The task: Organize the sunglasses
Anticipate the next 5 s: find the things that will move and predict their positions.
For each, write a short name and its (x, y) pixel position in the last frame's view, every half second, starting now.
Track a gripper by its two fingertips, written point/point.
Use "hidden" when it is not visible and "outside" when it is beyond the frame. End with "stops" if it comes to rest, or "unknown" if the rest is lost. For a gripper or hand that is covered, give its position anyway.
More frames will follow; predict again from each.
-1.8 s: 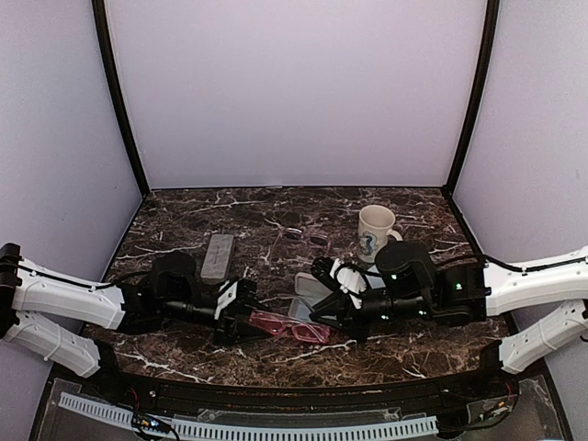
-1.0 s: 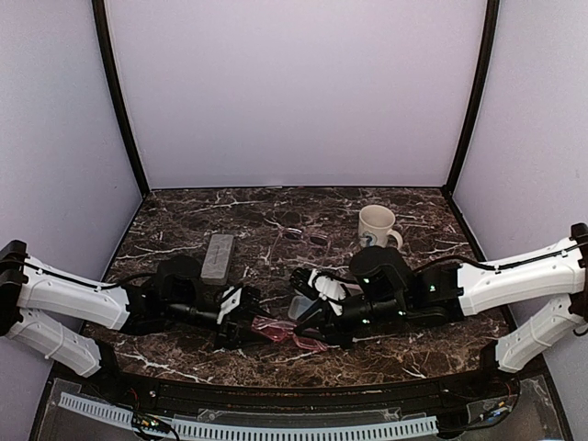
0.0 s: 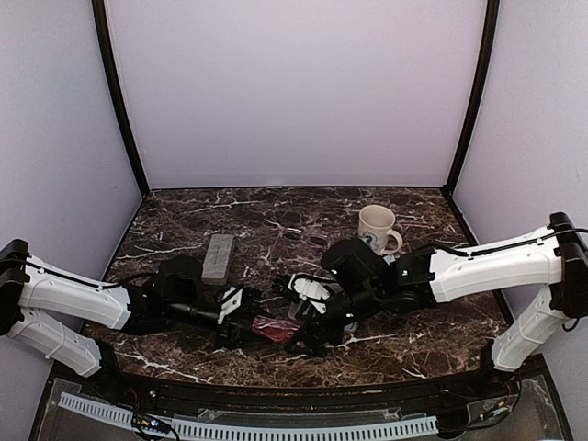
pink sunglasses: (290, 333) (290, 333) (289, 333) (289, 333) (292, 330) (306, 323) (313, 326) (304, 339) (293, 348) (287, 349) (287, 347)
robot's left gripper: (273, 320)/(272, 341) (273, 319)/(271, 341) (273, 319)/(271, 341) (273, 319)/(271, 341) (274, 319)/(272, 340) (269, 302)/(269, 347) (264, 295)/(267, 339) (282, 306)/(275, 357) (292, 321)/(282, 363) (296, 331)/(286, 365) (281, 315)/(273, 358)
robot's right gripper: (286, 349)/(297, 319) (290, 351)/(297, 328) (291, 351)/(298, 328) (294, 348)/(299, 329) (295, 345)/(300, 328) (311, 341)/(316, 324) (322, 330)/(329, 313) (308, 350)/(311, 335) (301, 366)/(303, 356) (298, 365)/(300, 357) (297, 362)/(299, 355)

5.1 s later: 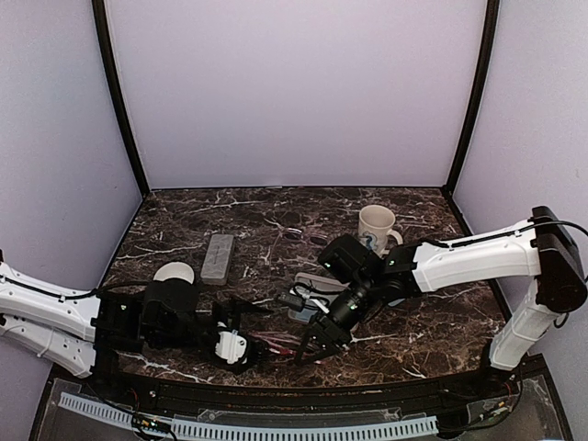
pink sunglasses: (287, 346) (293, 319) (299, 292) (316, 271) (311, 283) (305, 285) stops
robot's left gripper: (272, 311)/(267, 356) (232, 275)/(251, 319) (236, 270)/(258, 279) (238, 263)/(255, 251) (257, 269)/(272, 252) (269, 279)/(283, 263) (279, 280)/(292, 264) (285, 286)/(296, 270) (289, 286)/(297, 272) stops
robot's right gripper: (297, 363)/(299, 355) (298, 347)/(303, 337) (303, 311)/(314, 294) (317, 288)/(331, 270) (315, 292)/(325, 278) (312, 291)/(321, 277) (311, 295)/(320, 280) (311, 296)/(319, 281) (311, 294)/(320, 280) stops

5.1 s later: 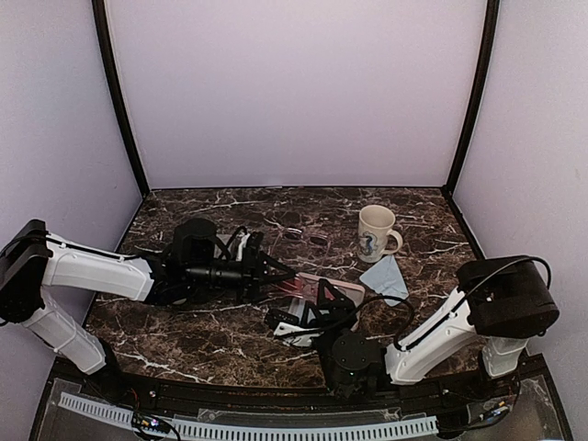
pink sunglasses: (304, 287) (306, 284) (304, 285) (302, 287) (301, 291) (301, 293) (301, 294) (301, 293) (312, 290) (323, 285) (320, 285)
robot's left gripper: (288, 287)/(294, 275) (285, 281)/(291, 269) (282, 283)/(290, 275) (282, 283)/(289, 276) (284, 287)/(290, 281) (285, 289)/(292, 282) (285, 290)/(292, 283) (285, 290)/(293, 283) (278, 295)/(291, 284) (258, 282)/(274, 270) (270, 290)/(290, 282)
robot's right gripper: (307, 302)/(321, 281) (296, 316)/(313, 289) (292, 305)/(321, 268) (301, 308)/(324, 271) (298, 315)/(314, 286) (297, 310)/(306, 289) (298, 307)/(305, 293) (300, 306)/(305, 296) (312, 312)/(316, 303) (315, 292)/(324, 287) (308, 298)/(320, 293)

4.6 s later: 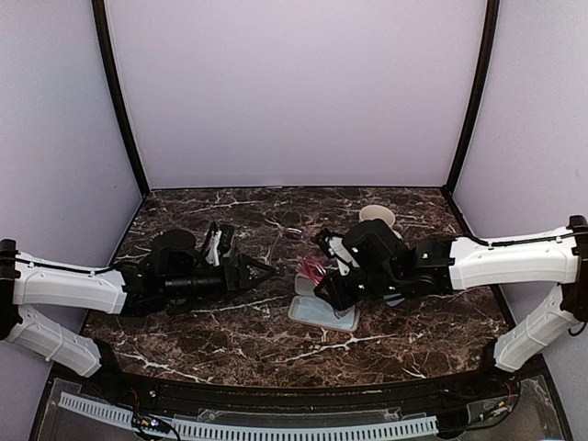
pink sunglasses: (324, 283) (319, 286) (313, 289) (304, 301) (292, 321) (290, 330) stops
robot's left gripper: (257, 282)/(274, 272) (271, 289)/(291, 280) (281, 280)/(300, 267) (288, 279)/(305, 267) (295, 279)/(307, 271) (286, 282)/(302, 274) (267, 315)/(288, 323) (282, 328)/(296, 338) (284, 332)/(291, 338) (282, 332)/(287, 336) (284, 329)/(288, 333)
robot's right gripper: (316, 291)/(326, 286) (308, 299)/(319, 295) (300, 297)/(313, 293) (297, 299)/(310, 295) (296, 300)/(309, 295) (298, 300)/(309, 297) (315, 296)/(327, 293) (327, 300)/(338, 296) stops

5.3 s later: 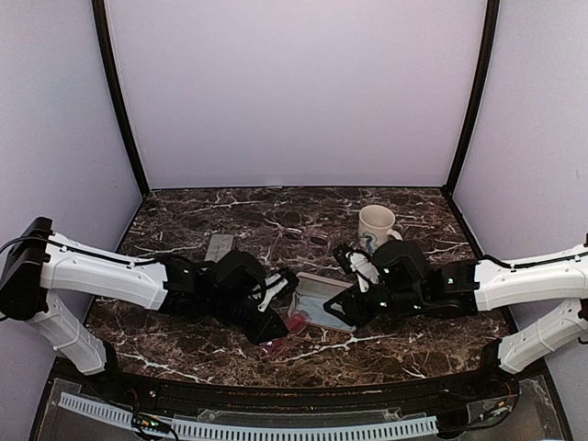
robot's left gripper: (282, 329)/(286, 333) (284, 333)/(290, 340) (285, 327)/(299, 343) (288, 332)/(295, 339) (289, 332)/(293, 337) (283, 328)/(286, 332) (291, 339)/(291, 340) (293, 344)/(292, 345) (294, 344)/(294, 345) (295, 343)/(294, 345) (295, 337)/(295, 339)
robot's right gripper: (325, 306)/(336, 299) (324, 311)/(334, 304) (327, 316)/(338, 309) (330, 315)/(341, 309) (330, 315)/(341, 309) (325, 324)/(338, 309) (319, 338)/(331, 313) (313, 341)/(318, 320) (311, 331)/(313, 317) (311, 330)/(315, 316) (323, 312)/(330, 303)

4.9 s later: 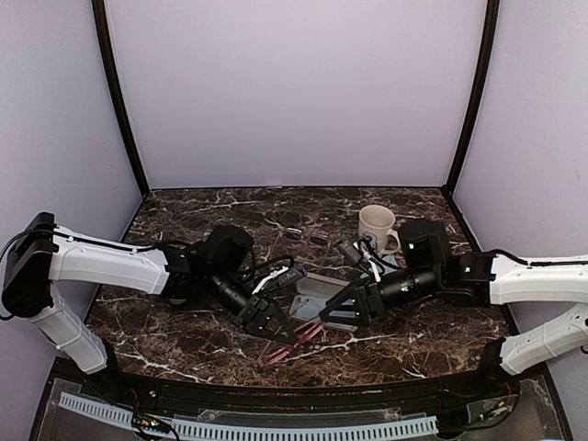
pink sunglasses: (291, 342) (299, 320) (300, 319) (301, 318) (300, 319) (301, 319) (304, 318) (303, 313) (304, 310) stops
robot's left gripper: (295, 339)/(295, 340) (300, 317)/(300, 318) (300, 315)/(299, 317) (301, 313)/(300, 315) (301, 314)/(300, 315) (302, 314)/(300, 315) (303, 306)/(303, 314) (286, 278)/(298, 300) (295, 296)/(313, 327) (302, 295)/(316, 320) (305, 300)/(312, 313)
robot's right gripper: (322, 317)/(328, 307) (320, 290)/(330, 286) (314, 292)/(322, 283) (316, 308)/(318, 297) (316, 303)/(317, 297) (316, 301)/(317, 296) (320, 301)/(323, 297) (322, 293)/(327, 293) stops

